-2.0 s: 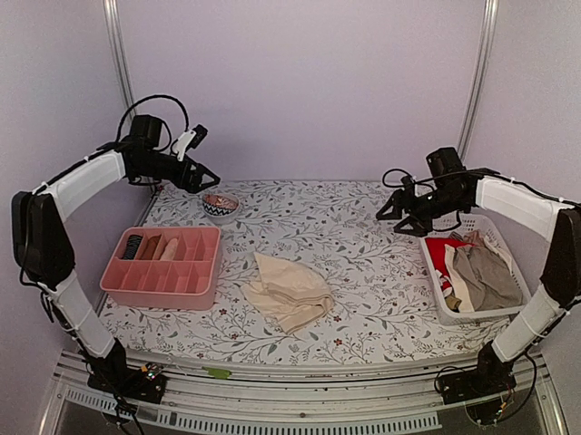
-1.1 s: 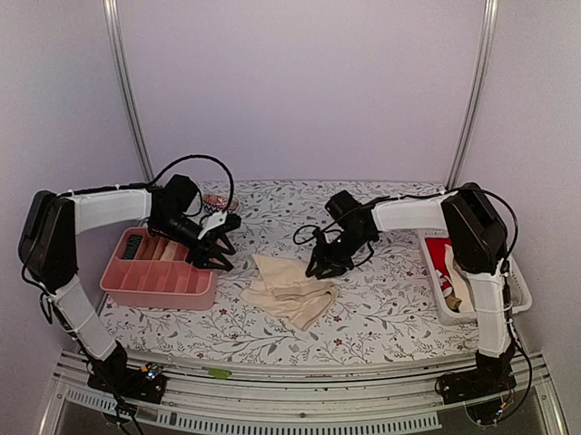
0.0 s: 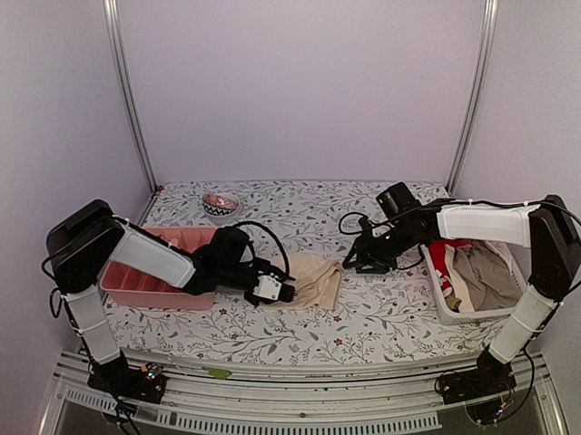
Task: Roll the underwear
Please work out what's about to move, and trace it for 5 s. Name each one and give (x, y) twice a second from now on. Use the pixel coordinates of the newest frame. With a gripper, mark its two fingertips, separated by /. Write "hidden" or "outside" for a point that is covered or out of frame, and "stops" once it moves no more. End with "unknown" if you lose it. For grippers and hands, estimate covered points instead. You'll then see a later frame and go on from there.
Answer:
cream underwear: (299, 282) (299, 282) (298, 267) (292, 263) (287, 257) (295, 232) (308, 189) (305, 235) (319, 279) (330, 292) (324, 288)
robot's left gripper: (294, 280)/(289, 296) (302, 278)/(299, 290) (305, 212)/(305, 213) (278, 218)/(278, 218) (273, 221)/(273, 221) (269, 195)/(269, 195) (258, 159)/(258, 159) (235, 203)/(235, 204) (251, 197)/(261, 207) (276, 264)/(277, 278) (273, 282)/(274, 290)
robot's right gripper: (344, 265)/(356, 271) (350, 272)/(363, 277) (349, 277)/(363, 284) (326, 271)/(342, 279) (320, 272)/(330, 277) (345, 233)/(345, 233) (376, 175)/(376, 175) (376, 210)/(377, 210) (371, 229)/(394, 230) (361, 258)/(372, 261) (363, 272)/(373, 274)

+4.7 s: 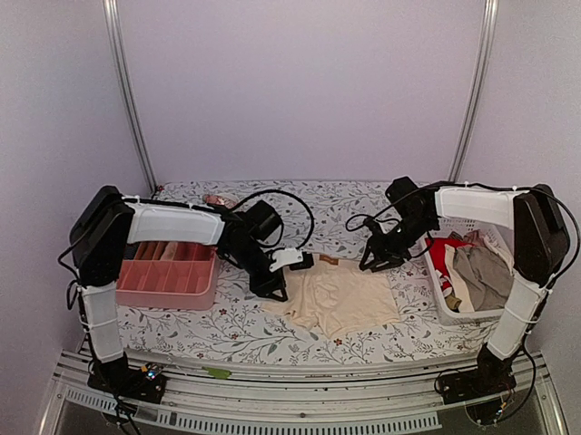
cream underwear: (330, 292) (319, 285) (306, 271) (304, 282) (303, 296) stops
robot's left gripper: (283, 287)/(285, 299) (261, 251)/(264, 259) (262, 215)/(268, 228) (254, 225)/(260, 238) (263, 246)/(267, 257) (286, 270)/(288, 282) (279, 254)/(280, 267) (265, 285)/(264, 296) (265, 256)/(265, 266) (275, 227)/(278, 239) (277, 231)/(280, 243)
robot's right gripper: (361, 268)/(371, 270) (363, 271)/(373, 274) (344, 268)/(350, 269) (332, 306)/(334, 306) (315, 282)/(321, 283) (345, 253)/(353, 255) (347, 242)/(354, 245) (332, 256)/(339, 259) (339, 228)/(349, 232) (336, 240)/(346, 242) (338, 246)/(345, 246)

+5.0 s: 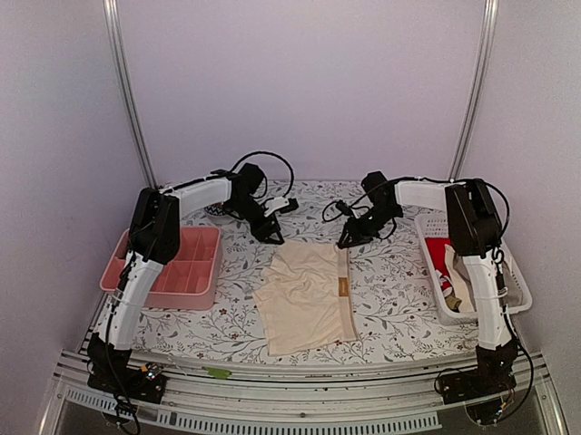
cream underwear: (305, 297) (305, 297) (301, 284) (304, 258) (303, 270) (302, 275) (302, 280) stops
robot's left gripper: (278, 231)/(281, 243) (284, 241)/(285, 244) (284, 223)/(284, 223) (279, 205)/(279, 205) (268, 233)/(268, 233) (267, 265)/(267, 265) (266, 288)/(266, 288) (268, 294)/(268, 297) (262, 285)/(261, 295) (270, 268)/(270, 278) (293, 251)/(293, 262)
robot's right gripper: (340, 247)/(345, 247) (343, 250)/(344, 250) (346, 244)/(347, 244) (346, 206)/(347, 206) (331, 235)/(331, 234) (340, 259)/(340, 259) (337, 276)/(338, 276) (336, 282)/(339, 279) (341, 264)/(350, 262) (343, 269)/(353, 274) (334, 256)/(343, 264)

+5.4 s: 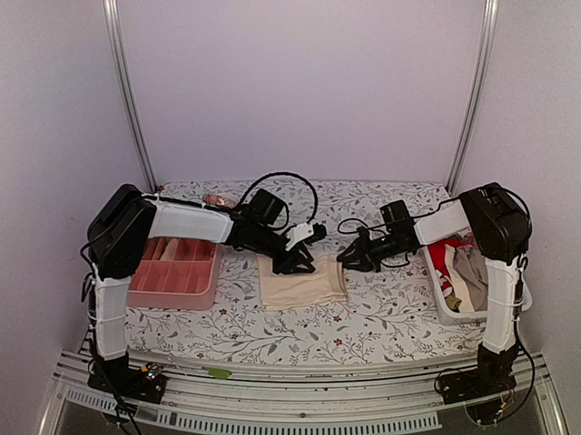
robot's left gripper: (312, 261)/(313, 270) (329, 259)/(330, 263) (339, 275)/(339, 280) (325, 266)/(326, 278) (328, 286)/(329, 295) (329, 286)/(329, 297) (337, 267)/(338, 277) (335, 255)/(337, 265) (328, 263)/(330, 273) (324, 262)/(326, 271) (345, 249)/(347, 256)
robot's right gripper: (339, 259)/(343, 265) (338, 254)/(342, 262) (338, 257)/(340, 262) (338, 258)/(340, 262) (338, 248)/(345, 260) (354, 259)/(361, 268) (348, 281)/(355, 287) (351, 284)/(352, 284) (357, 281)/(357, 282) (358, 292)/(358, 293) (353, 294)/(353, 294)

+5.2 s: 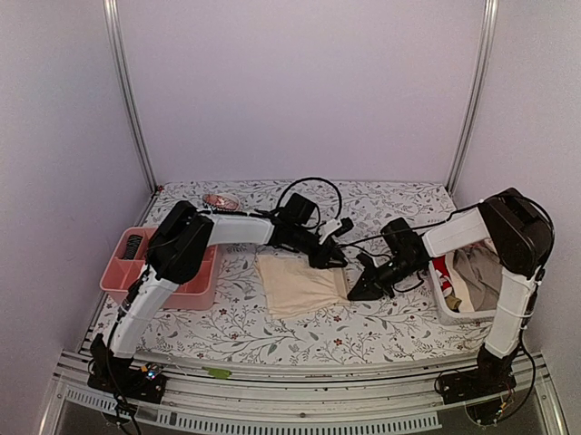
robot's left gripper: (342, 258)/(345, 265) (318, 236)/(320, 244) (272, 280)/(274, 287) (265, 304)/(265, 313) (264, 315)/(264, 320) (268, 316)/(268, 316) (267, 304)/(266, 318) (253, 188)/(265, 212) (292, 256)/(294, 260) (288, 272)/(296, 273) (275, 254)/(280, 271)
robot's right gripper: (350, 299)/(350, 299) (345, 309)/(352, 314) (337, 268)/(346, 274) (326, 305)/(332, 308) (327, 308)/(332, 312) (328, 307)/(333, 311) (328, 294)/(337, 301) (332, 183)/(350, 191) (316, 238)/(327, 260) (318, 261)/(329, 282) (321, 254)/(329, 267)

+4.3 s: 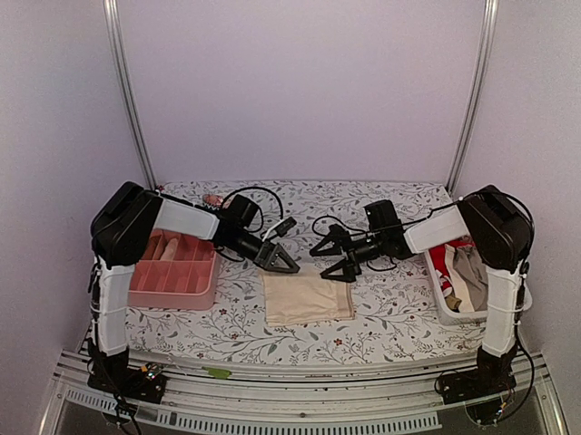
cream underwear: (305, 294) (304, 292) (304, 291) (303, 291) (298, 294) (287, 305) stops
robot's left gripper: (294, 271)/(298, 271) (282, 268)/(290, 274) (264, 270)/(263, 295) (274, 304)/(269, 318) (260, 321)/(258, 326) (247, 328)/(241, 343) (246, 323)/(240, 338) (245, 321)/(240, 336) (245, 321)/(239, 336) (243, 326)/(238, 337) (242, 329)/(240, 335)
robot's right gripper: (312, 253)/(323, 275) (318, 266)/(328, 284) (323, 264)/(331, 264) (333, 312)/(336, 307) (343, 312)/(344, 308) (329, 339)/(330, 332) (323, 349)/(324, 336) (316, 341)/(317, 326) (318, 342)/(319, 331) (315, 335)/(315, 333) (315, 335)/(315, 333)

